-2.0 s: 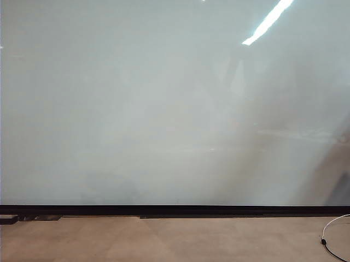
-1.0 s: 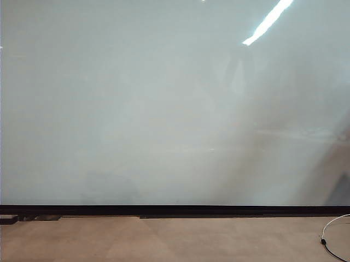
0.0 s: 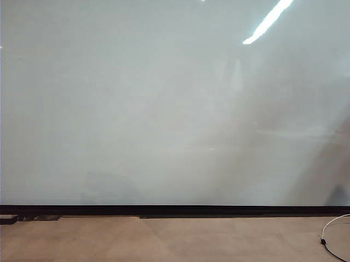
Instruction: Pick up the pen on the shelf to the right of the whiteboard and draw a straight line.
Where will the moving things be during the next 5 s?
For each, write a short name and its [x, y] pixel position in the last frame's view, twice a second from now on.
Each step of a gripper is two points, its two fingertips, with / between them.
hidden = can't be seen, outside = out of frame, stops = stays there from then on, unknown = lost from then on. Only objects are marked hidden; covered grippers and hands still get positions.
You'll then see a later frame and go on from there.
white marker pen: hidden hidden hidden [319, 99] [222, 104] [174, 106] [153, 114] [168, 118] [173, 113] [175, 113] [182, 115]
robot's right gripper: outside outside outside [342, 94]/[346, 94] [227, 109]/[231, 109] [174, 95]/[177, 95] [161, 113]/[164, 113] [176, 118]/[179, 119] [179, 112]/[182, 112] [185, 113]/[188, 113] [189, 115]/[192, 115]

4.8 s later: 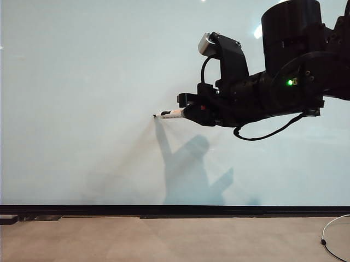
white marker pen: [177, 114] [192, 116] [223, 114] [261, 108] [282, 109] [299, 105] [327, 90] hidden hidden hidden hidden
robot's right gripper: [187, 114]/[190, 114] [200, 115]/[203, 115] [224, 114]/[227, 114] [272, 106]/[276, 106] [298, 106]/[302, 106] [310, 103]/[314, 103] [337, 81]/[341, 81] outside outside outside outside

